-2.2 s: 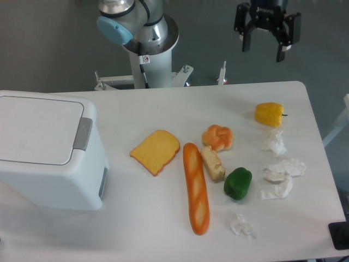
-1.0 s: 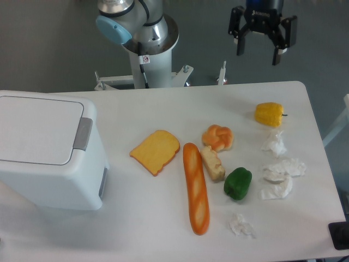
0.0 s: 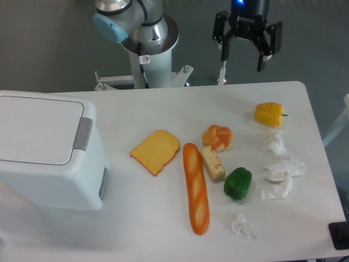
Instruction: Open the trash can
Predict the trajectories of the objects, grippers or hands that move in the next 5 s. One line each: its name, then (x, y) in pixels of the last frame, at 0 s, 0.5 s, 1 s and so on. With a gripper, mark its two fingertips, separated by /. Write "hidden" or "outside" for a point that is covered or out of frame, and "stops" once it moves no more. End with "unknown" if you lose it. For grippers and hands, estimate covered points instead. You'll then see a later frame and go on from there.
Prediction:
gripper: (257, 71)/(224, 61) (257, 74)/(222, 65) (245, 81)/(207, 75) (212, 98)/(174, 87) (184, 110)/(146, 97) (157, 135)/(119, 122) (151, 141)/(113, 128) (138, 149)/(100, 136) (135, 151)/(98, 137) (128, 152)/(91, 138) (125, 154)/(89, 140)

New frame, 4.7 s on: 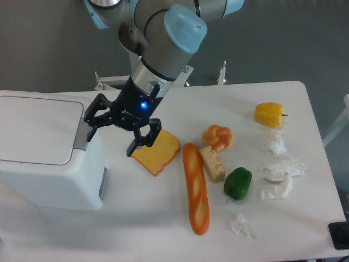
white trash can lid: (37, 130) (37, 130) (37, 130) (37, 130) (37, 130) (37, 130) (37, 130) (37, 130) (37, 130) (37, 130) (29, 125)

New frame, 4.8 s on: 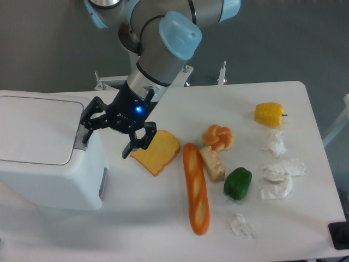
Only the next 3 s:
white trash can lid: (37, 130) (12, 115) (3, 110) stops
gripper: (122, 155)/(86, 141) (123, 155)/(87, 141) (123, 154)/(86, 139) (145, 155)/(106, 140) (191, 155)/(152, 144) (220, 153)/(182, 146) (221, 152)/(183, 145)

